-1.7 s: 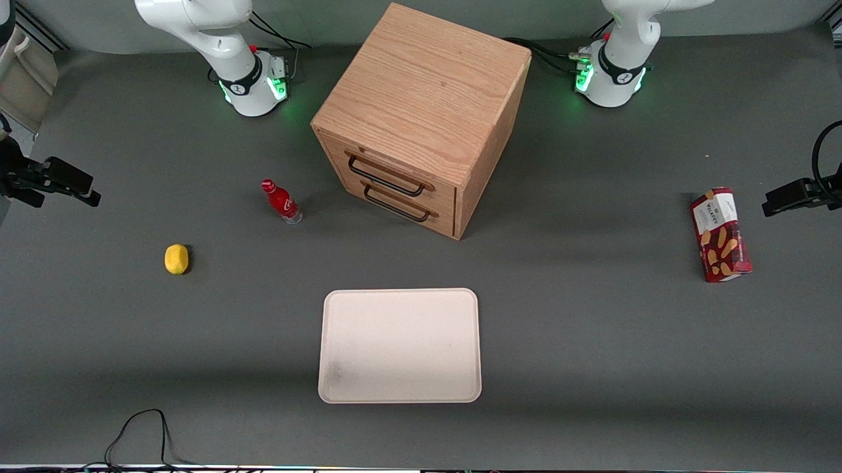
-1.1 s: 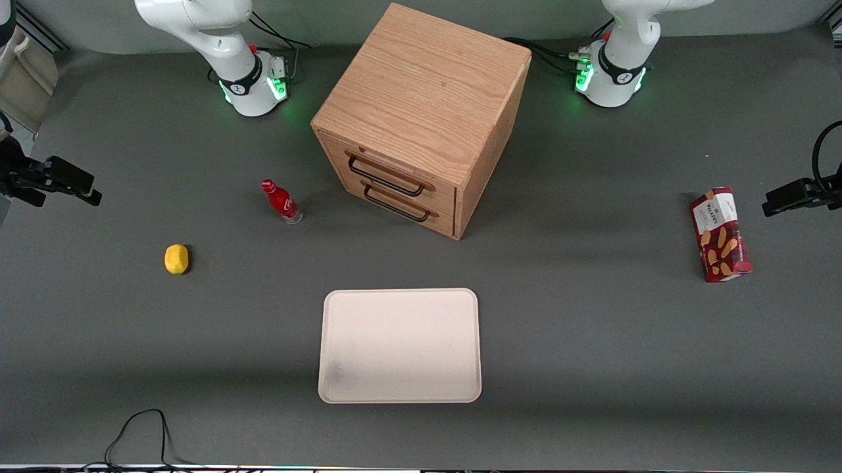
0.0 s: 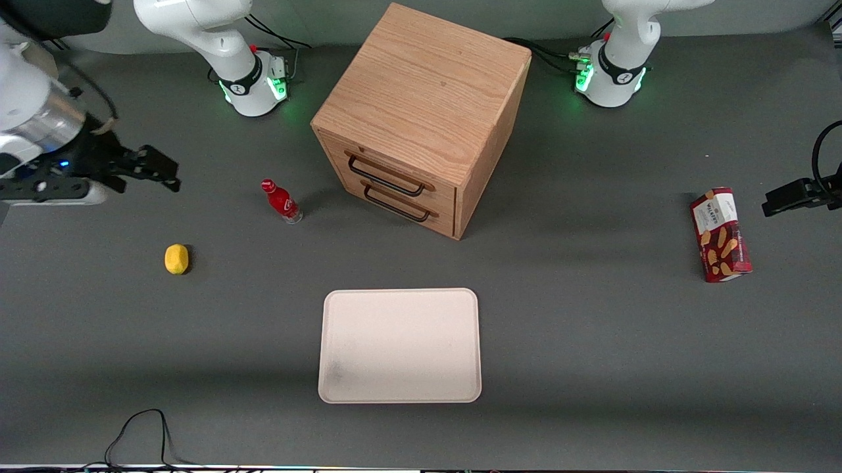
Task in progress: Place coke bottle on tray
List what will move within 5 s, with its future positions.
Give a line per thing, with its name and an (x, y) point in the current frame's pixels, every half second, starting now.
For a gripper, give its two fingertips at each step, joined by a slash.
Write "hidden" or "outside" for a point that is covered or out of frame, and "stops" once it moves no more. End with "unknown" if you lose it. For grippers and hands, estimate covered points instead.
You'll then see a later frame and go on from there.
red coke bottle: (282, 202) (282, 202) (282, 202) (282, 202) (282, 202) (282, 202) (282, 202) (282, 202) (274, 200) (264, 199) (254, 212)
gripper: (127, 188)/(178, 187) (185, 146)/(233, 141) (185, 127)/(232, 122) (204, 150)/(248, 146) (232, 181)/(271, 176) (248, 195)/(284, 191) (253, 198)/(288, 195) (261, 198)/(284, 196) (265, 197)/(277, 195) (243, 190)/(257, 189) (201, 163)/(218, 162)

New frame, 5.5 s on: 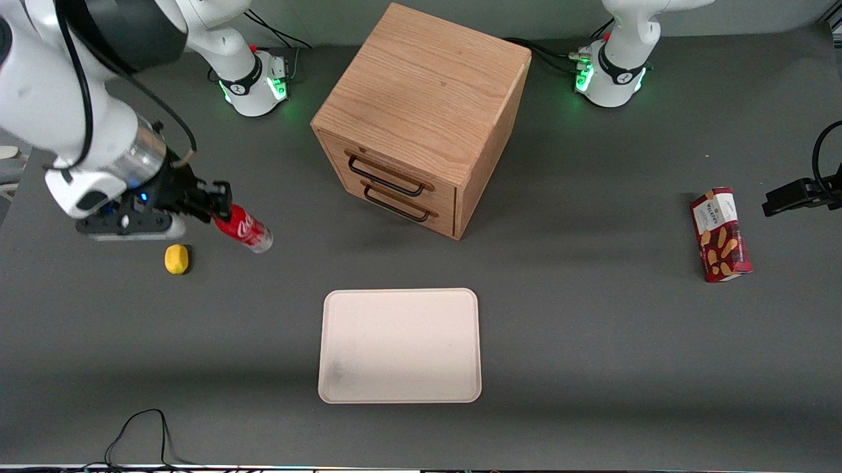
red coke bottle: (242, 227) (267, 271) (292, 315) (315, 339) (328, 342) (330, 354) stops
gripper: (211, 217)/(228, 217) (244, 285)/(262, 284) (269, 331)/(287, 330) (293, 335)/(309, 334) (308, 338)/(323, 337) (312, 355)/(327, 354) (314, 359)/(328, 358) (312, 360)/(326, 359) (293, 358)/(333, 356) (249, 300)/(295, 303) (147, 210)/(195, 216)

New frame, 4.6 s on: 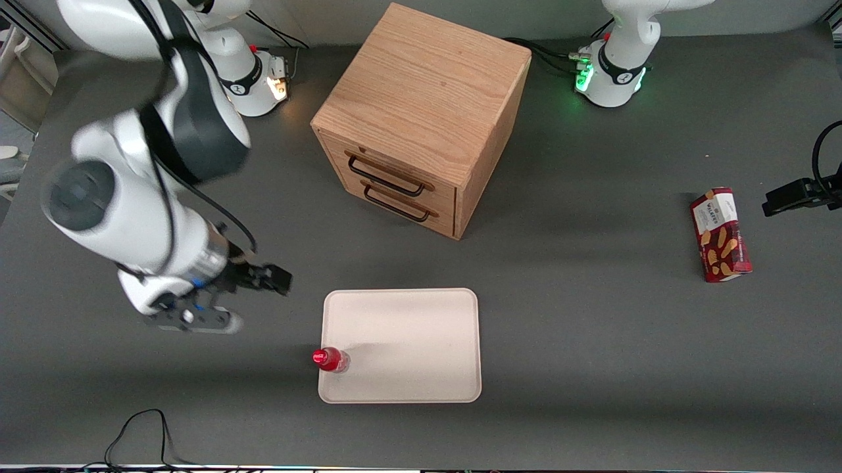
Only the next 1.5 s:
gripper: (240, 290)/(287, 292) (132, 202)/(181, 207) (67, 179)/(113, 183) (63, 182)/(110, 183)

